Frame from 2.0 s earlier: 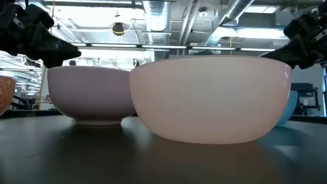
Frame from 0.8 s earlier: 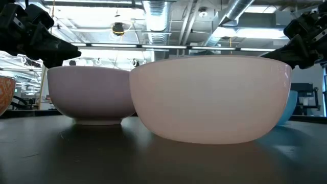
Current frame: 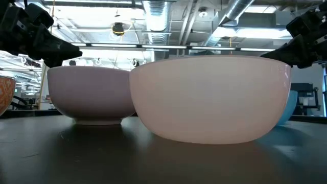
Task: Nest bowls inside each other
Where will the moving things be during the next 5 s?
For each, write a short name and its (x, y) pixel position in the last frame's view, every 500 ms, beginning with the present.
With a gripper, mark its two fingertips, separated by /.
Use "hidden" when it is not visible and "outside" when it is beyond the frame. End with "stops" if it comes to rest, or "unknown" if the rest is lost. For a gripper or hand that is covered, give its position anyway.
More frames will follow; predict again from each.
peach pink bowl: (211, 99) (211, 99) (211, 99) (211, 99) (205, 80) (199, 61) (181, 21) (106, 31) (93, 60) (97, 82) (98, 87)
left gripper: (82, 53)/(80, 49) (86, 48)/(86, 43) (87, 49)/(88, 44) (88, 51)/(90, 45) (88, 52)/(90, 47) (88, 54)/(89, 48) stops
right gripper: (258, 57)/(261, 61) (248, 32)/(249, 36) (221, 49)/(225, 53) (193, 65)/(202, 69) (192, 54)/(199, 57) (191, 42)/(196, 45) (181, 13)/(185, 15) (130, 28)/(134, 32) (116, 59)/(121, 63) (116, 72)/(120, 75) (114, 69)/(120, 71)

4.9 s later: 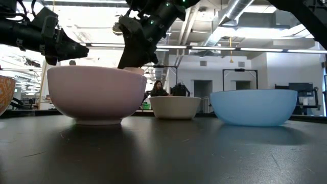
light blue bowl: (254, 107) (254, 107) (254, 107) (254, 107) (254, 107) (254, 107) (254, 107) (254, 107) (240, 91) (184, 35) (119, 33)
right gripper: (114, 73)/(122, 75) (110, 52)/(112, 56) (114, 67)/(118, 69) (154, 55)/(158, 57) (215, 71)/(218, 72) (252, 86)/(260, 89) (264, 94)/(271, 94) (269, 106)/(273, 105) (258, 90)/(261, 90) (201, 37)/(205, 40) (142, 39)/(146, 42)

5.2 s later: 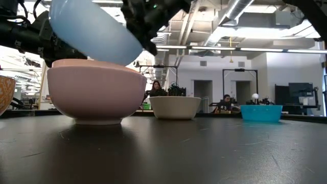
light blue bowl: (93, 32) (99, 50) (98, 80) (98, 79) (98, 77) stops
right gripper: (119, 40)/(122, 43) (122, 59)/(125, 62) (119, 70)/(125, 74) (118, 53)/(125, 60) (113, 50)/(119, 57) (109, 46)/(113, 53) (108, 45)/(111, 51) (119, 52)/(123, 57) (129, 59)/(133, 63) (158, 81)/(162, 84) (184, 101)/(189, 102)

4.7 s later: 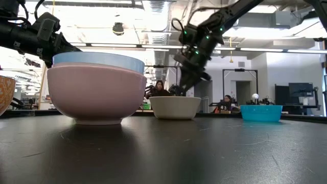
white bowl: (175, 107) (175, 107) (175, 107) (175, 96) (147, 38) (121, 37) (99, 40) (98, 55) (99, 66) stops
left gripper: (84, 60)/(86, 55) (84, 60)/(86, 55) (84, 60)/(86, 55) (84, 60)/(86, 55) (85, 59)/(86, 54) (83, 65)/(85, 59) (82, 69)/(84, 63) stops
right gripper: (176, 95)/(181, 97) (189, 104)/(195, 105) (191, 109)/(194, 109) (186, 94)/(190, 95) (163, 39)/(167, 41) (141, 41)/(144, 44) (122, 45)/(126, 48) (120, 51)/(124, 55) (118, 38)/(123, 46) (112, 38)/(118, 46) (114, 51)/(118, 56)

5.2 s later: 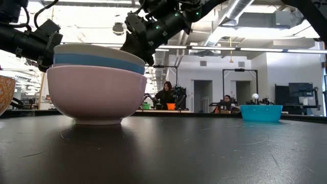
orange patterned bowl: (3, 95) (3, 95) (3, 95) (3, 95) (3, 95) (3, 95) (2, 92) (1, 78) hidden (107, 25) (106, 46)
left gripper: (81, 71)/(83, 65) (80, 72)/(82, 66) (76, 76)/(78, 71) outside (0, 73)/(0, 66) (0, 82)/(0, 79) (0, 91)/(0, 90) (0, 79)/(0, 78) outside (104, 17)/(108, 17) (106, 43)/(111, 43)
right gripper: (116, 55)/(120, 58) (127, 49)/(131, 52) (172, 36)/(174, 38) (190, 46)/(193, 48) (195, 47)/(198, 49) (192, 44)/(195, 47) (193, 44)/(196, 47) (193, 44)/(196, 47) (193, 44)/(196, 47) (195, 42)/(198, 45) (198, 39)/(201, 41)

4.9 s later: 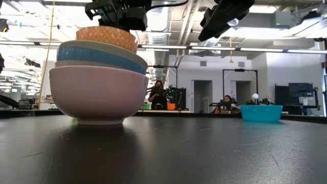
left gripper: (106, 41)/(110, 41) (106, 51)/(111, 51) (105, 61)/(112, 61) (104, 67)/(112, 67) (106, 54)/(115, 53) (98, 60)/(108, 60) (91, 78)/(100, 78) (90, 93)/(97, 93) (89, 94)/(94, 94) (89, 40)/(93, 38) (94, 20)/(98, 17)
right gripper: (198, 39)/(201, 41) (197, 38)/(200, 41) (196, 37)/(199, 40) (195, 37)/(198, 40) (197, 39)/(200, 42) (202, 44)/(206, 46) (204, 45)/(207, 48) (202, 44)/(206, 47) (200, 43)/(203, 45) (195, 38)/(198, 41) (193, 38)/(196, 41)

